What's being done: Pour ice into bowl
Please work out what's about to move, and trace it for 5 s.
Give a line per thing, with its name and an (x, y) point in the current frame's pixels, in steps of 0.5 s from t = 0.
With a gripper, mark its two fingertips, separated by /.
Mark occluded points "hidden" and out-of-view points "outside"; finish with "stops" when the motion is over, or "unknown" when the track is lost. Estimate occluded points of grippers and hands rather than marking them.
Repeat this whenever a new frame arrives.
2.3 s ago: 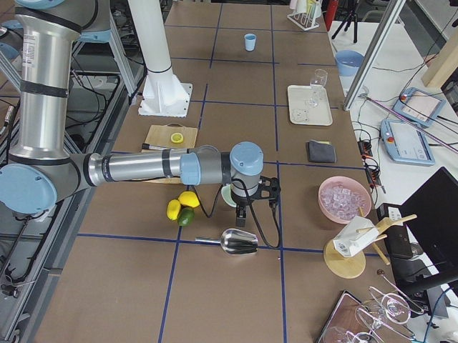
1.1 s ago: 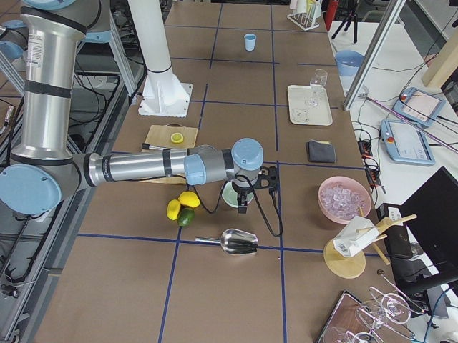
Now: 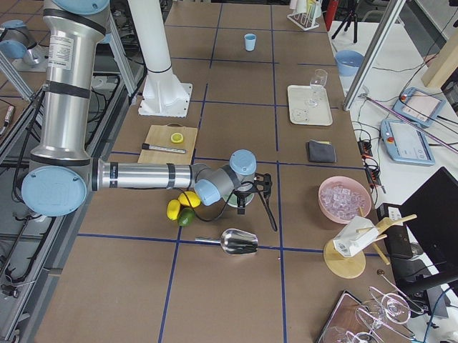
pale green bowl: (238, 194) (240, 190) (242, 187) (244, 183) (245, 151) (246, 114) (246, 95) (244, 90) stops
robot's right gripper: (242, 190)/(241, 210) (239, 194)/(237, 213) (238, 202)/(237, 212) (242, 195)/(242, 196) (249, 159)/(249, 160) (245, 118)/(245, 119) (240, 96)/(240, 96) (238, 96)/(238, 97) (245, 85)/(240, 95) (248, 75)/(241, 90) (252, 87)/(242, 102)

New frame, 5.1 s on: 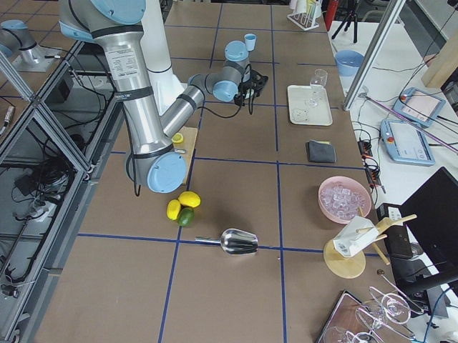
robot's left gripper: outside/(261, 3) (259, 3)/(256, 9) (251, 1)/(249, 7) (249, 5)/(247, 11) (246, 13)/(244, 20) (241, 24)/(240, 32) (242, 34)/(241, 42) (244, 38)/(242, 46) (246, 38)/(246, 45) (250, 38)/(250, 46) (254, 38)/(255, 45)
robot's right gripper: (252, 90)/(243, 105) (253, 99)/(244, 114) (253, 101)/(244, 116) stops

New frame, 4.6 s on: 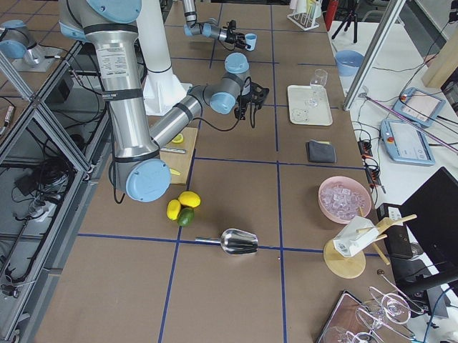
light blue cup: (250, 42) (252, 41) (254, 41) (253, 40) (251, 40) (250, 40) hidden hidden (245, 69) stops
robot's left gripper: (250, 38)/(250, 46) (255, 38)/(256, 45) (256, 38)/(257, 45) (258, 34)/(258, 40) (259, 35)/(257, 42) (252, 44)/(248, 52) (247, 59)/(242, 70) (248, 65)/(243, 74) (251, 65)/(247, 71) stops

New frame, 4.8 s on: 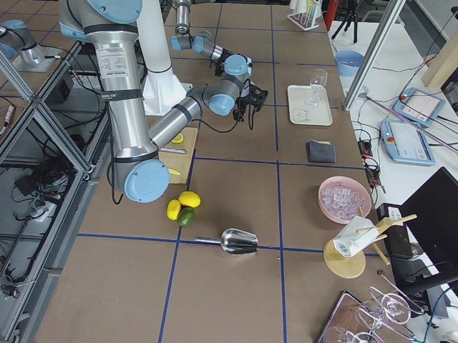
light blue cup: (245, 68) (246, 65) (247, 62) (249, 53) (250, 41) (252, 35) stops
robot's left gripper: (252, 66)/(247, 70) (253, 62)/(248, 70) (251, 61)/(247, 71) (251, 53)/(250, 61) (253, 42)/(253, 49) (253, 31)/(252, 37) (255, 29)/(254, 35) (257, 34)/(256, 40) (257, 35)/(256, 41) (256, 33)/(255, 39) (254, 32)/(252, 40)

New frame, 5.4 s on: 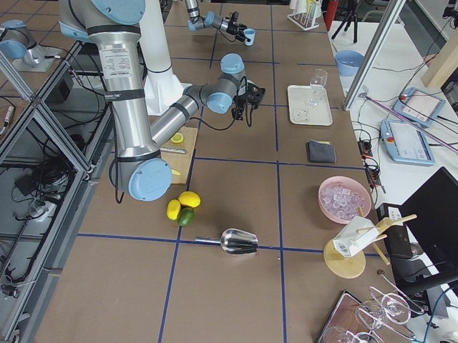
pale green bowl: (243, 89) (243, 89) (243, 89) (243, 89) (243, 89) (243, 89) (243, 89) (243, 89) (241, 103) (239, 120) (236, 137)
robot's left gripper: (251, 31)/(250, 39) (245, 29)/(241, 36) (236, 25)/(229, 32) (236, 19)/(228, 26) (250, 16)/(242, 23) (257, 12)/(250, 18) (258, 11)/(251, 17) (258, 10)/(251, 17) (260, 7)/(256, 14) (259, 3)/(256, 9) outside/(258, 0)
robot's right gripper: (250, 104)/(241, 119) (250, 104)/(241, 119) (249, 103)/(240, 118) (242, 88)/(234, 104) (232, 79)/(225, 93) (237, 85)/(230, 96) (240, 91)/(234, 100) (238, 96)/(237, 98) (239, 95)/(239, 96) (237, 115)/(237, 116) (234, 144)/(234, 144)

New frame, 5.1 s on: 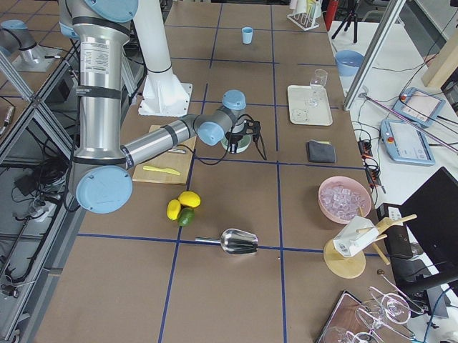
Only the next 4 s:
pale green bowl: (235, 141) (236, 153) (237, 165) (238, 176) stops
robot's right gripper: (234, 151)/(234, 152) (236, 176)/(236, 177) (236, 185)/(236, 185) (237, 184)/(237, 191) (248, 177)/(247, 197) (251, 197)/(254, 220) (252, 198)/(254, 223) stops

